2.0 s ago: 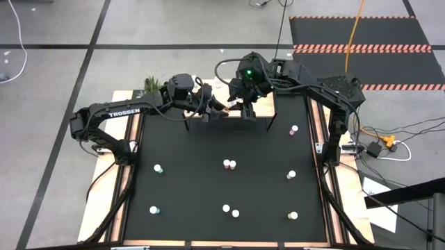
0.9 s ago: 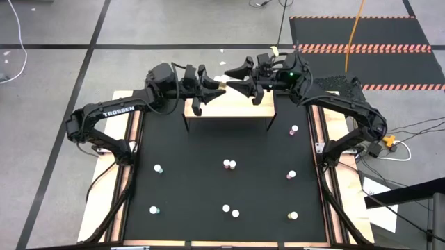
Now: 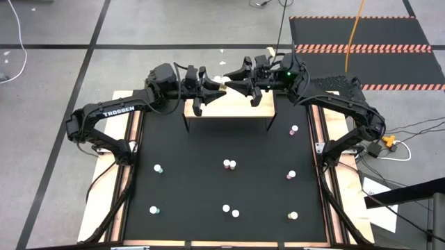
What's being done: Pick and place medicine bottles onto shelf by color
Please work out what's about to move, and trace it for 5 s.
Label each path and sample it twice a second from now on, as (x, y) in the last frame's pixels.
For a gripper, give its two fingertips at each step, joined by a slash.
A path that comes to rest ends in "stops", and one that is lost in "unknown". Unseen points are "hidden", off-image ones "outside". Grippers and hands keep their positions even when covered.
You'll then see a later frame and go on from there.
yellow bottle with white cap: (224, 84) (225, 82) (228, 76) (232, 72) (234, 77) (235, 81) stops
left gripper: (225, 85)/(227, 93) (225, 84)/(227, 90) (218, 86)/(222, 95) (210, 88)/(215, 99) (201, 90)/(206, 101) (194, 91)/(200, 102) (194, 91)/(200, 102) (194, 91)/(200, 102) (186, 91)/(191, 104) (177, 90)/(181, 107) (173, 108)/(174, 123)
right gripper: (223, 76)/(225, 83) (224, 74)/(225, 81) (229, 68)/(228, 75) (233, 64)/(231, 71) (234, 69)/(232, 76) (235, 73)/(233, 79) (237, 72)/(234, 78) (238, 70)/(235, 77) (232, 94)/(229, 103) (225, 125)/(221, 135) (211, 153)/(208, 162)

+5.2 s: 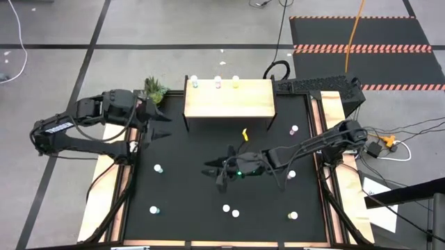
left gripper: (172, 120)/(172, 134) (181, 135)/(183, 147) (176, 166)/(179, 178) (177, 174)/(183, 186) (184, 168)/(192, 179) (184, 159)/(190, 172) (184, 147)/(187, 163) (181, 143)/(182, 159) (177, 141)/(179, 157) (177, 140)/(181, 156) (180, 141)/(184, 158)
right gripper: (204, 163)/(201, 172) (219, 189)/(221, 200) (226, 193)/(228, 204) (251, 174)/(252, 187) (287, 146)/(286, 160) (291, 132)/(290, 145) (290, 123)/(290, 136) (290, 120)/(290, 133) (289, 121)/(288, 134) (282, 122)/(280, 136) (248, 138)/(247, 152)

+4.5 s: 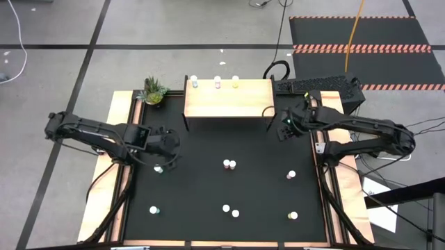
red bottle with white cap: (227, 164) (227, 164) (227, 164) (227, 164) (227, 164) (227, 164) (227, 163) (230, 128) (254, 81) stops
left gripper: (177, 140)/(181, 156) (180, 141)/(184, 158) (182, 141)/(187, 159) (182, 140)/(188, 156) (183, 140)/(188, 153) (183, 138)/(188, 152) (183, 138)/(188, 152) (185, 131)/(188, 146) (195, 115)/(199, 127) (195, 113)/(199, 125) (195, 111)/(199, 123)
right gripper: (282, 122)/(280, 136) (248, 138)/(247, 152) (221, 152)/(221, 165) (222, 156)/(222, 167) (223, 159)/(223, 169) (225, 160)/(225, 168) (225, 158)/(225, 167) (232, 123)/(229, 131) (254, 76)/(252, 83) stops

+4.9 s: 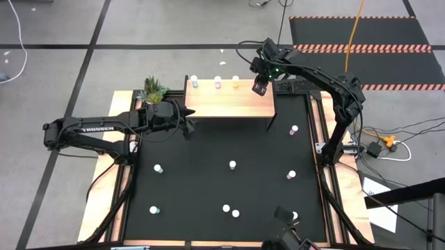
left gripper: (195, 111)/(199, 123) (195, 111)/(198, 123) (194, 111)/(197, 123) (195, 116)/(196, 130) (200, 131)/(199, 146) (206, 149)/(205, 166) (210, 165)/(210, 183) (204, 170)/(208, 184) (199, 174)/(205, 187) (196, 178)/(202, 190) (195, 178)/(200, 191)
right gripper: (257, 76)/(254, 83) (255, 80)/(252, 89) (254, 83)/(250, 94) (242, 117)/(239, 130) (243, 158)/(240, 170) (263, 185)/(262, 198) (276, 204)/(276, 219) (237, 202)/(239, 216) (218, 203)/(223, 216) (229, 209)/(235, 220) (233, 208)/(238, 219)

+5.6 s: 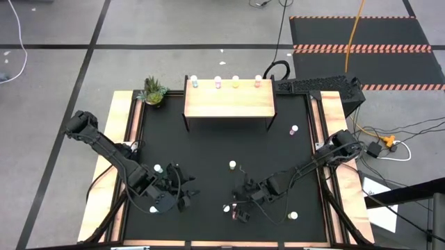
left gripper: (195, 178)/(200, 191) (194, 176)/(197, 190) (193, 174)/(193, 190) (192, 172)/(190, 189) (192, 170)/(189, 186) (191, 171)/(187, 186) (190, 175)/(185, 191) (190, 175)/(188, 189) (193, 169)/(196, 181) (189, 174)/(195, 187) (190, 174)/(196, 186)
right gripper: (231, 197)/(236, 210) (230, 199)/(235, 210) (230, 200)/(235, 210) (231, 201)/(237, 210) (236, 203)/(243, 212) (241, 205)/(248, 214) (244, 209)/(252, 218) (248, 210)/(257, 219) (254, 210)/(266, 219) (241, 208)/(252, 217) (225, 203)/(236, 215)

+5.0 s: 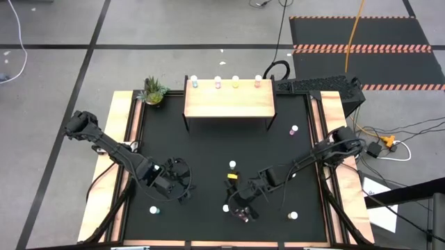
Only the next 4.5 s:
pink bottle with white cap: (226, 208) (226, 208) (226, 207) (228, 191) (240, 129) (260, 90) stops
left gripper: (190, 174)/(196, 186) (189, 175)/(195, 187) (188, 175)/(195, 187) (189, 173)/(193, 187) (195, 162)/(191, 178) (199, 141)/(198, 157) (200, 131)/(201, 146) (199, 126)/(202, 141) stops
right gripper: (225, 203)/(236, 215) (224, 205)/(233, 213) (224, 205)/(231, 211) (225, 188)/(231, 194) (240, 125)/(240, 132) (260, 85)/(257, 91) (259, 85)/(256, 92) (259, 85)/(256, 92) (260, 85)/(255, 93) (261, 82)/(256, 90)

